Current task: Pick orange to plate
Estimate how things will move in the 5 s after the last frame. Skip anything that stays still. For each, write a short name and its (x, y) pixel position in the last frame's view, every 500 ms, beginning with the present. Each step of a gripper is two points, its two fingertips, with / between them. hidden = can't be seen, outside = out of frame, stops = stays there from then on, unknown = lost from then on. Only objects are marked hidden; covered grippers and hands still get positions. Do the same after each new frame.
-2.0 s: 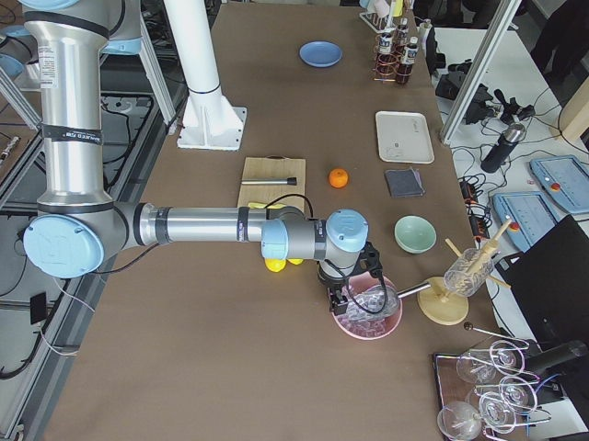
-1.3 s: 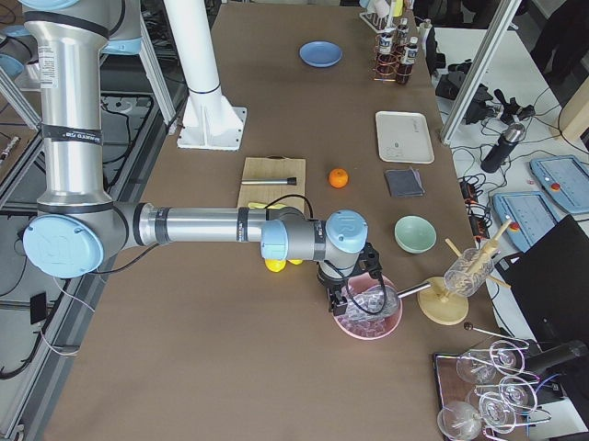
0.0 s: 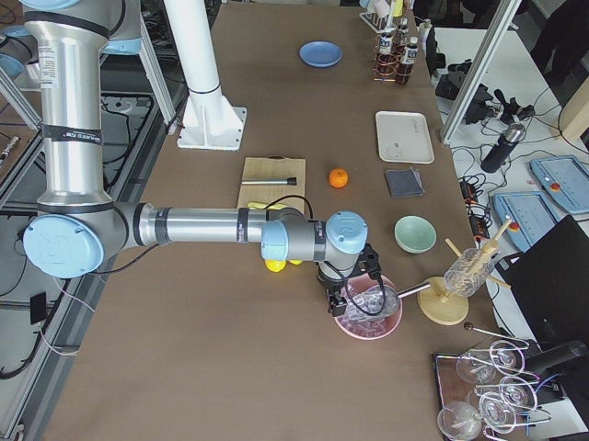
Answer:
blue plate: (320, 54) (320, 54) (320, 54) (320, 54) (320, 54) (320, 54) (321, 55) (322, 56) (323, 59) (316, 82) (310, 106)
robot's left gripper: outside outside outside (322, 14)/(320, 19) (324, 31)/(323, 37) (322, 39)/(321, 45) (321, 43)/(320, 48) (321, 46)/(321, 47) (327, 48)/(327, 48) (320, 66)/(320, 67) (311, 94)/(311, 94)
robot's right gripper: (321, 280)/(332, 310) (320, 281)/(331, 311) (320, 281)/(331, 312) (321, 279)/(331, 309) (320, 278)/(330, 309) (318, 279)/(328, 309) (317, 279)/(327, 309) (320, 276)/(330, 306) (331, 243)/(340, 271) (339, 185)/(343, 209) (335, 163)/(338, 184)

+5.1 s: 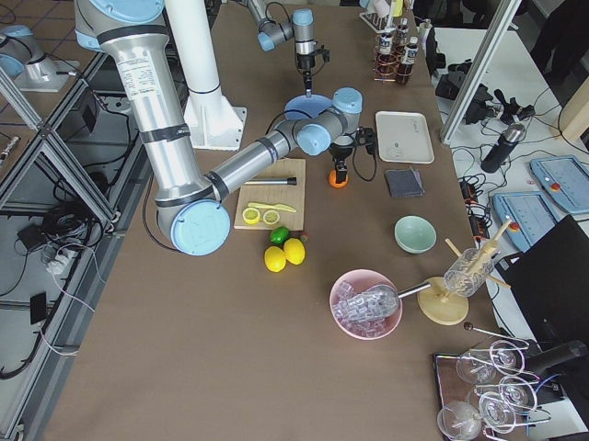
blue plate: (309, 110) (304, 119) (300, 126) stops
orange: (339, 178) (339, 178) (339, 178) (339, 179) (338, 159) (330, 144) (313, 137) (299, 132) (296, 131) (294, 130) (292, 129)
robot's left gripper: (308, 98)/(308, 98) (299, 110)/(299, 110) (298, 111)/(298, 111) (298, 111)/(298, 113) (300, 103)/(301, 109) (314, 85)/(316, 91) (321, 73)/(321, 80) (324, 68)/(324, 75) (324, 68)/(324, 75) (324, 68)/(324, 75) (332, 50)/(330, 57)
robot's right gripper: (335, 162)/(338, 183) (335, 161)/(337, 180) (336, 170)/(339, 188) (338, 173)/(340, 190) (340, 159)/(342, 173) (329, 131)/(329, 145) (310, 129)/(310, 142) (295, 128)/(295, 140) (293, 125)/(292, 137) (296, 120)/(295, 135) (318, 131)/(318, 148)

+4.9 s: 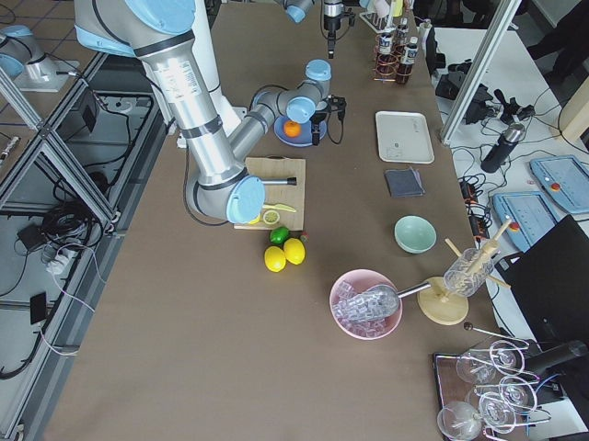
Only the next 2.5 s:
robot's left gripper: (330, 53)/(329, 60) (334, 20)/(332, 27) (323, 1)/(321, 7) outside/(319, 1) stops
robot's right gripper: (315, 128)/(315, 145) (331, 178)/(337, 200) (316, 242)/(328, 269) (298, 279)/(312, 310) (294, 286)/(308, 318) (294, 287)/(306, 320)

